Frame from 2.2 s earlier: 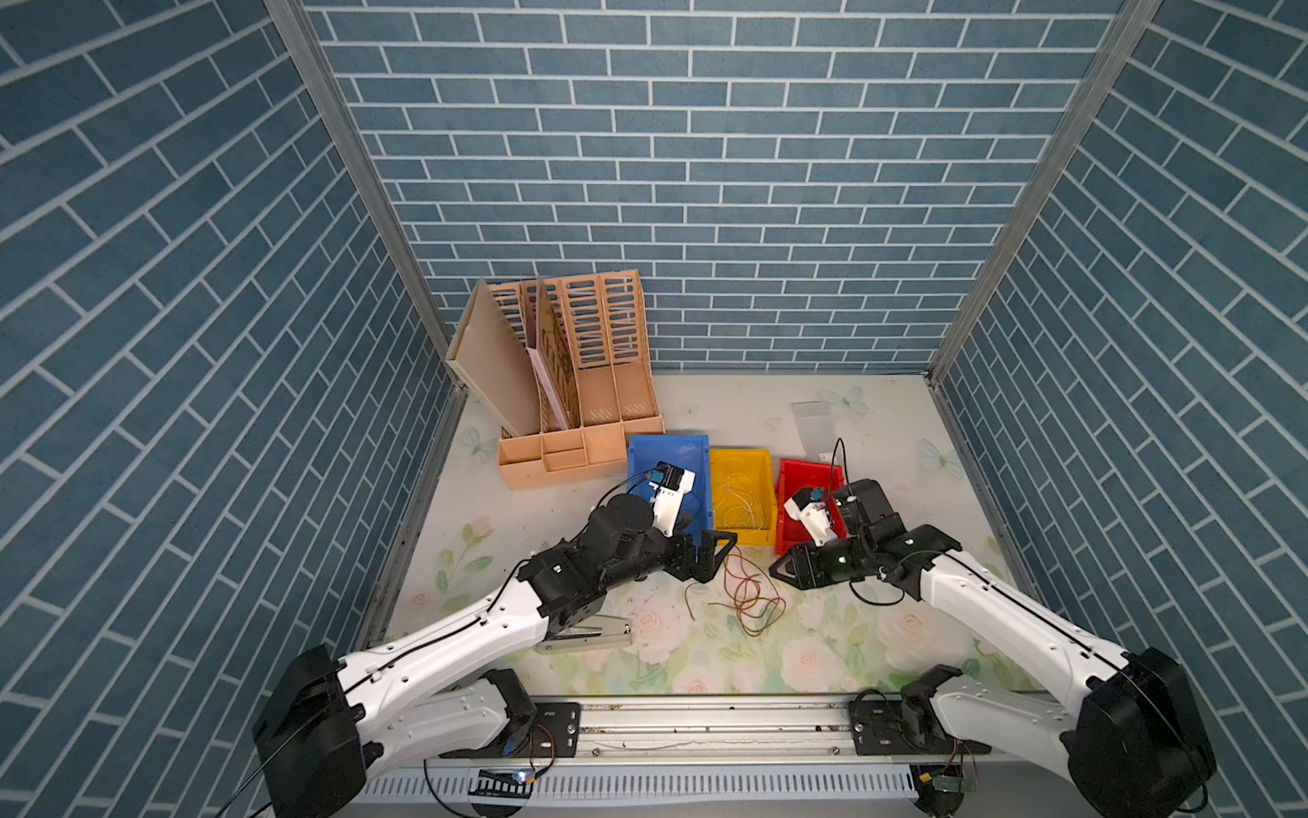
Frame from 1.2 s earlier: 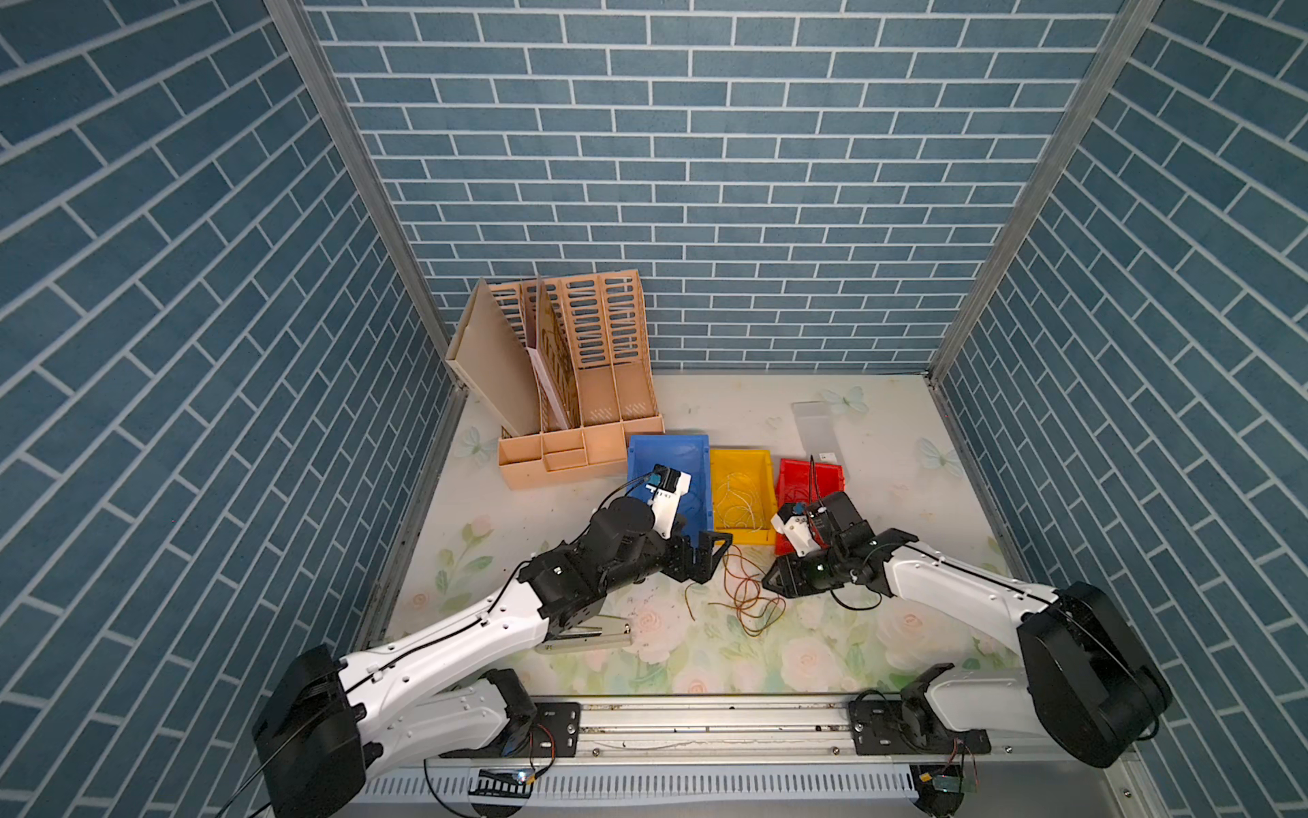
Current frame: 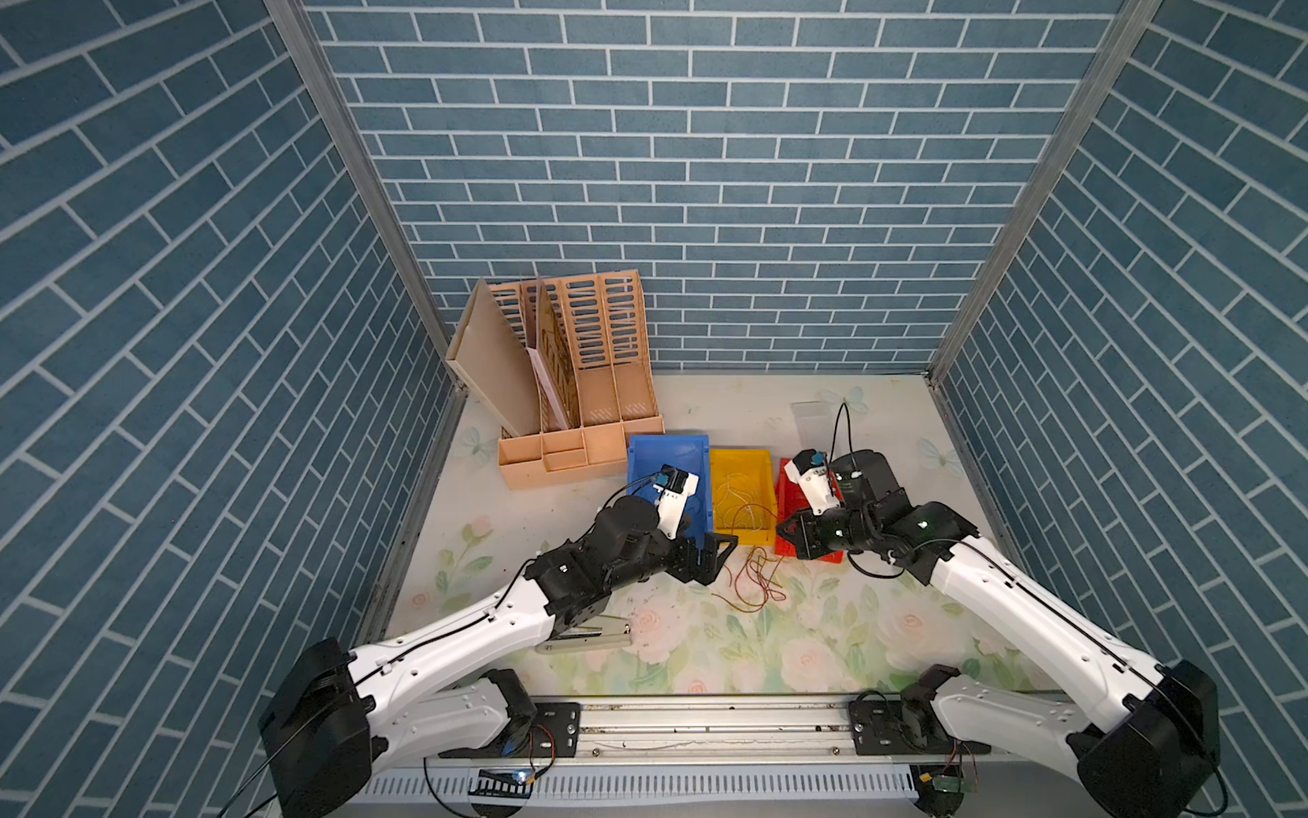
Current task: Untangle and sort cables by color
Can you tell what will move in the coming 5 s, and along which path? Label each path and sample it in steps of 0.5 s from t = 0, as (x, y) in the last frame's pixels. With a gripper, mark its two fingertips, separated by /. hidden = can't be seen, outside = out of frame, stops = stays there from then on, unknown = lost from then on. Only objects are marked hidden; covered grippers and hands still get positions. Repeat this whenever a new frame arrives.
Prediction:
red cable: (756, 558) (754, 538) (756, 536) (760, 530) (765, 485) (784, 462) (802, 465) (818, 472) (834, 480) (830, 497) (811, 509)
robot's left gripper: (693, 520)/(737, 541) (711, 510)/(752, 538) (746, 525)/(783, 567) (755, 535)/(784, 562) (751, 548)/(773, 568) (748, 542)/(771, 562) (731, 538)/(763, 564) (717, 533)/(753, 563) (706, 537)/(743, 566) (700, 533)/(738, 562) (689, 533)/(729, 561)
robot's right gripper: (778, 530)/(778, 530) (774, 515)/(774, 515) (770, 514)/(770, 514) (777, 510)/(777, 510) (792, 473)/(793, 473) (818, 442)/(819, 442) (834, 453)/(834, 453) (845, 472)/(846, 472) (860, 472)/(861, 472) (856, 488)/(856, 488) (819, 492)/(819, 492)

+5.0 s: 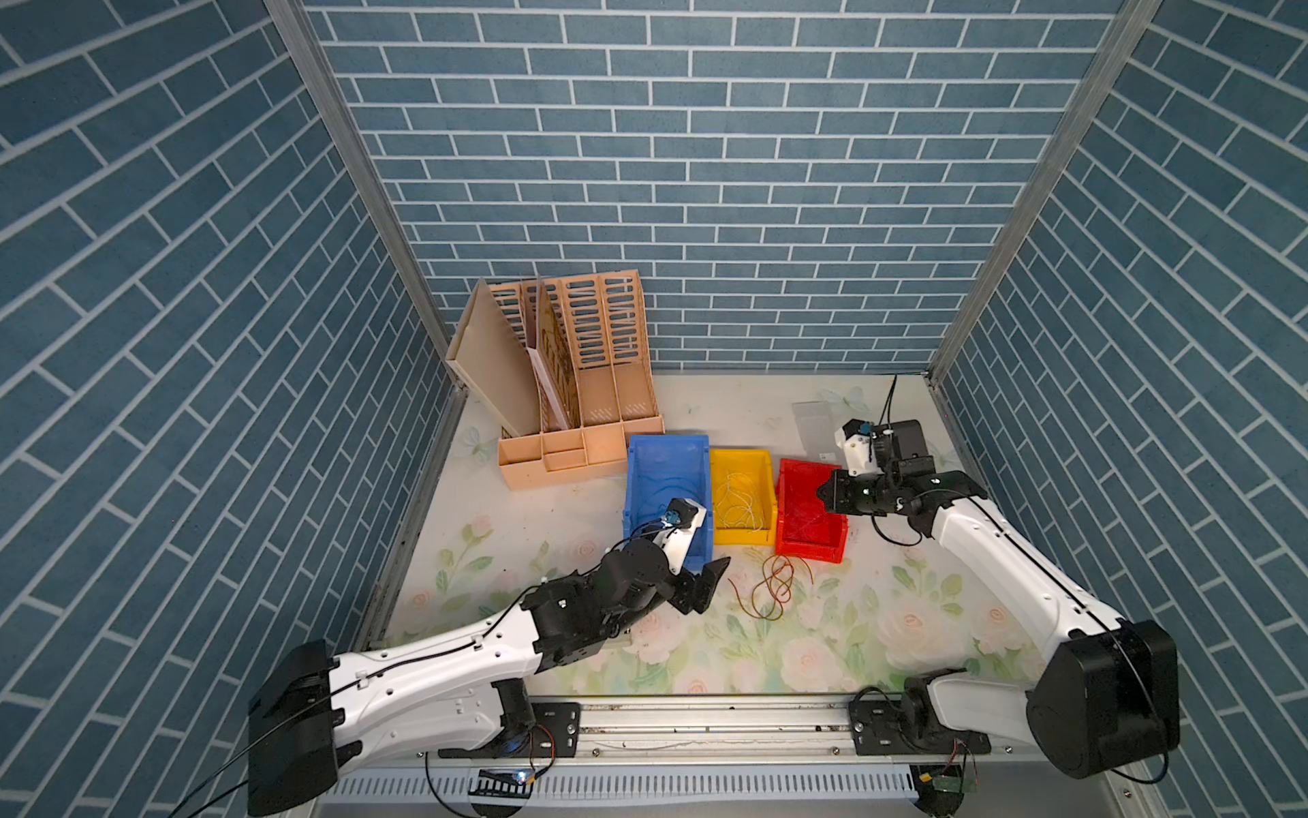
red cable: (779, 583) (779, 583) (779, 583) (779, 583) (779, 583) (779, 583) (779, 583) (779, 583) (780, 580) (784, 565) (788, 537)
robot's left gripper: (689, 533)/(729, 561) (684, 533)/(725, 560) (685, 535)/(726, 562) (692, 540)/(735, 570) (709, 556)/(749, 589) (711, 554)/(750, 587) (708, 554)/(748, 587) (707, 552)/(747, 585) (705, 552)/(746, 585) (703, 549)/(743, 581) (709, 528)/(752, 561)
robot's right gripper: (819, 492)/(819, 492) (818, 499)/(818, 499) (818, 504)/(832, 506) (822, 496)/(843, 498) (808, 578)/(828, 582) (805, 574)/(827, 580) (802, 573)/(824, 577) (801, 573)/(817, 576) (803, 570)/(807, 570) (811, 553)/(811, 553) (806, 523)/(807, 523)

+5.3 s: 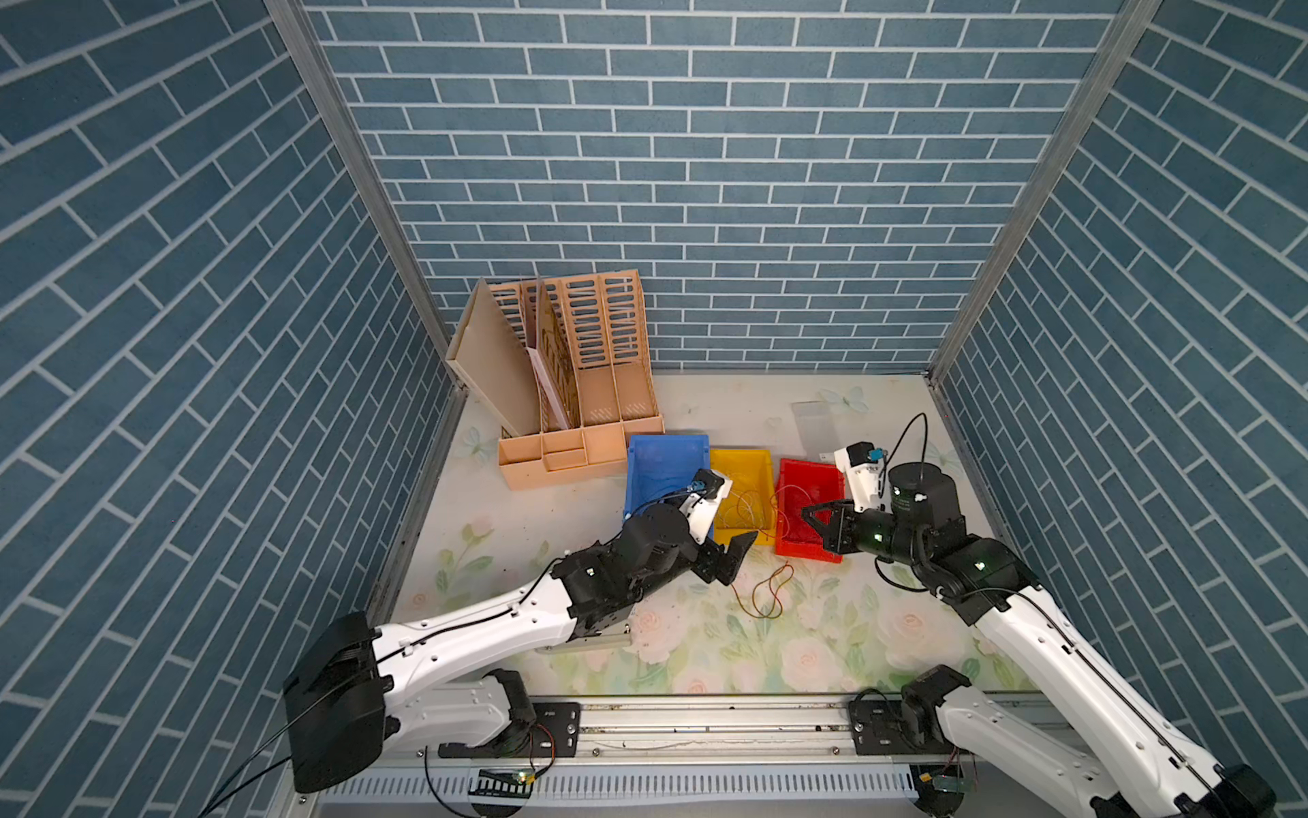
red cable: (791, 519) (787, 498) (783, 475) (799, 451) (813, 479) (813, 500) (809, 511) stops
robot's left gripper: (711, 501)/(755, 534) (712, 500)/(756, 532) (714, 485)/(749, 509) (716, 483)/(748, 503) (707, 487)/(741, 507) (688, 499)/(724, 518) (683, 501)/(720, 518) (679, 507)/(718, 522) (675, 515)/(715, 531) stops
robot's right gripper: (802, 512)/(803, 512) (803, 481)/(803, 481) (793, 468)/(793, 468) (823, 447)/(823, 447) (838, 478)/(838, 478) (836, 494)/(836, 494) (828, 499)/(843, 503) (812, 493)/(827, 496) (786, 576)/(802, 577) stops

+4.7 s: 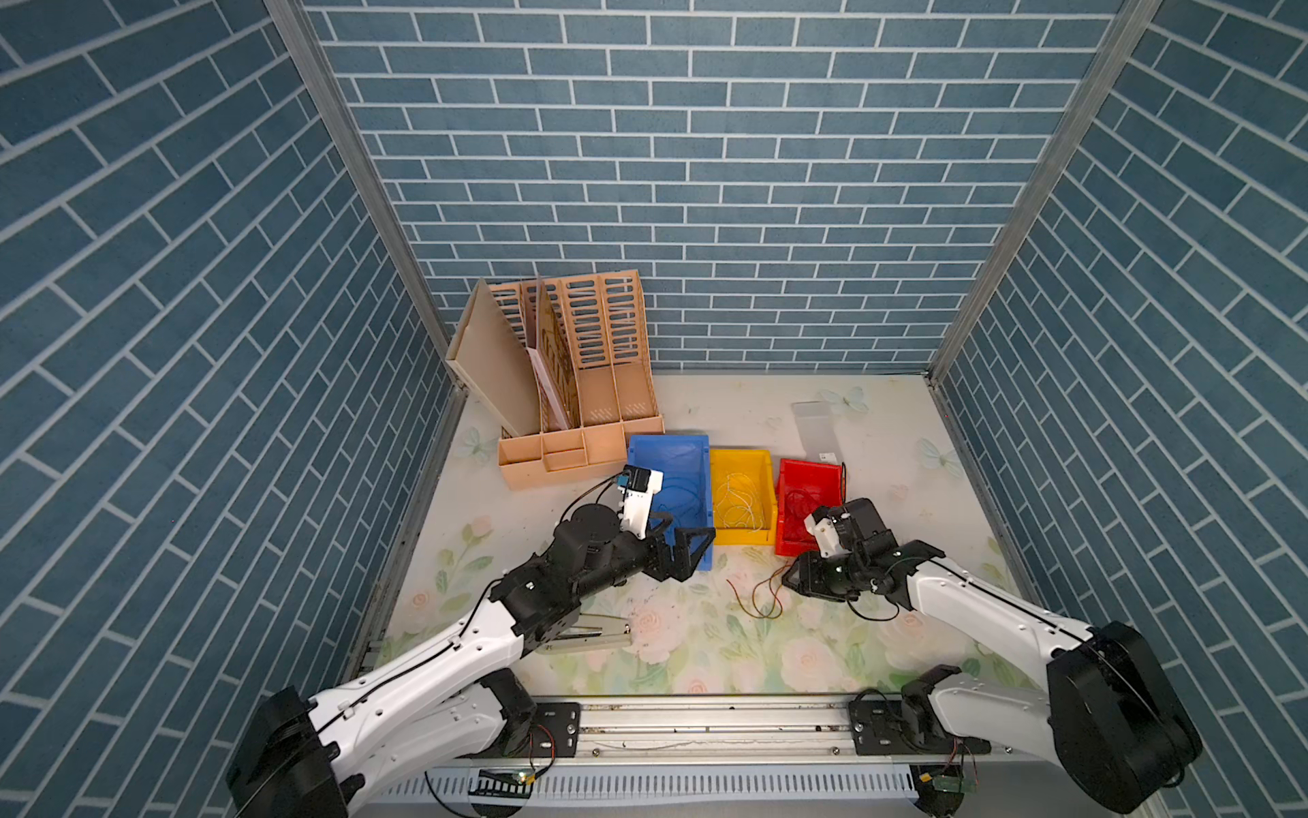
red cable: (764, 593) (764, 593) (764, 593) (761, 583) (756, 567) (744, 532) (737, 515) (733, 513) (729, 499) (731, 486) (802, 470)
robot's left gripper: (673, 517)/(714, 533) (664, 523)/(706, 538) (659, 523)/(701, 538) (657, 524)/(699, 539) (658, 523)/(700, 538) (677, 519)/(717, 536) (698, 503)/(732, 519) (725, 506)/(726, 507) (694, 491)/(696, 492) (670, 484)/(672, 484) (645, 483)/(686, 488)
robot's right gripper: (783, 581)/(799, 585) (782, 576)/(797, 580) (779, 578)/(787, 580) (781, 576)/(782, 576) (772, 544)/(773, 544) (759, 495)/(759, 495) (753, 482)/(753, 482) (752, 481)/(753, 481) (771, 486)/(771, 486) (794, 477)/(794, 477) (814, 439)/(815, 439)

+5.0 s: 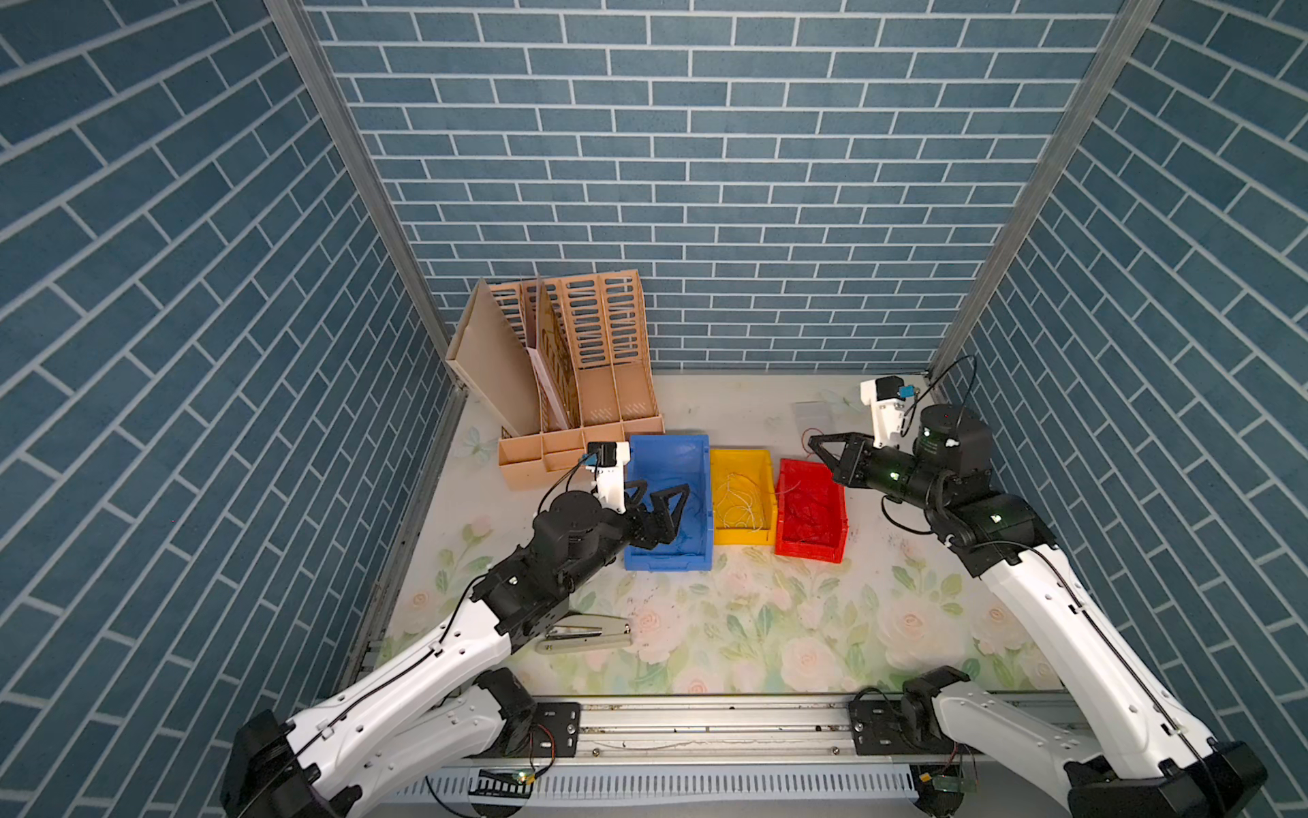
red cable: (801, 470) (815, 470) (815, 487) (819, 498) (816, 504) stops
robot's left gripper: (647, 482)/(687, 488) (628, 491)/(673, 498) (620, 498)/(665, 505) (615, 503)/(661, 509) (614, 505)/(660, 511) (613, 505)/(661, 511) (610, 505)/(658, 510) (572, 500)/(627, 499) (542, 483)/(594, 476) (512, 473)/(564, 466) (514, 484)/(565, 483)
robot's right gripper: (812, 440)/(813, 440) (832, 444)/(833, 444) (831, 462)/(832, 462) (839, 481)/(840, 481) (837, 488)/(837, 488) (818, 494)/(831, 497) (821, 479)/(849, 484) (886, 432)/(918, 444) (896, 461)/(934, 472) (887, 473)/(926, 478) (880, 478)/(920, 481)

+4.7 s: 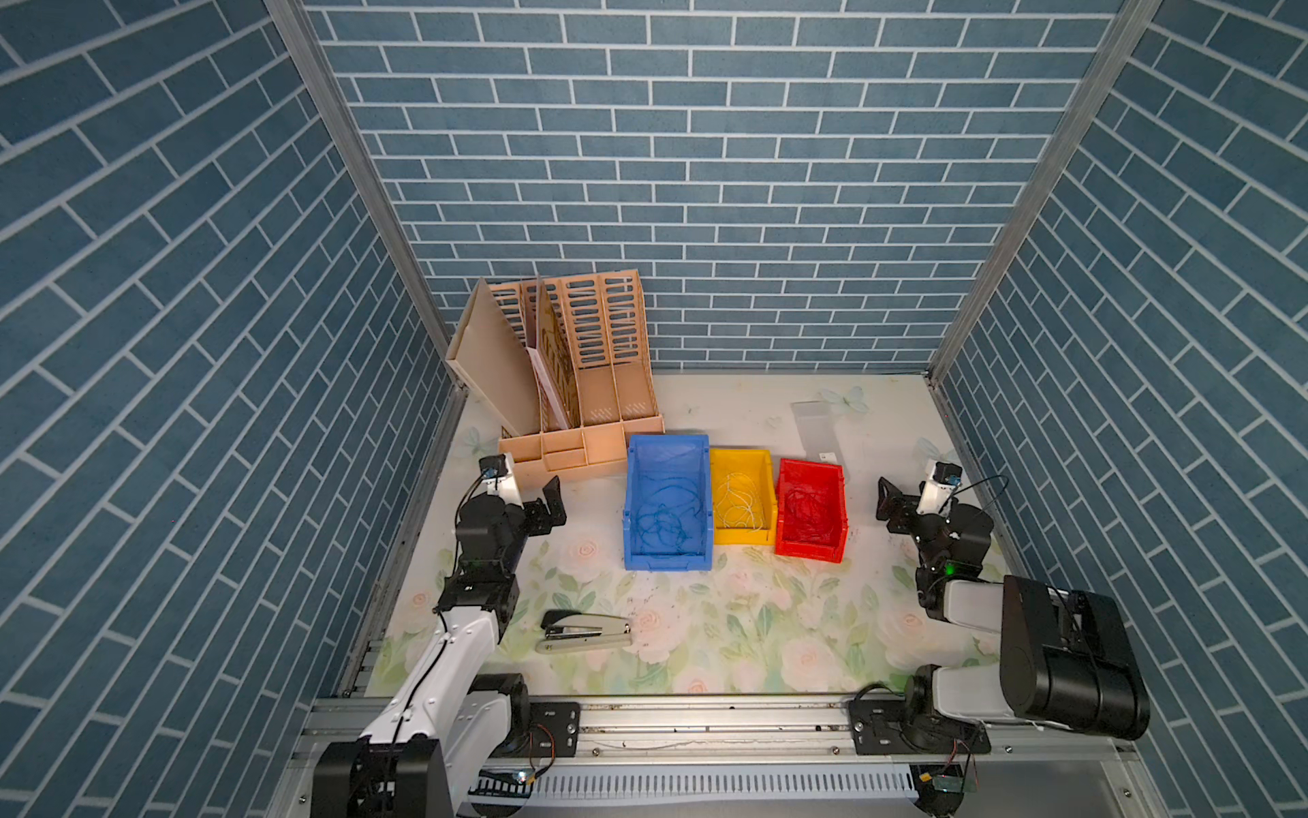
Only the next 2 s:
robot's right gripper: (882, 480)/(921, 484) (874, 476)/(915, 476) (860, 486)/(904, 482) stops

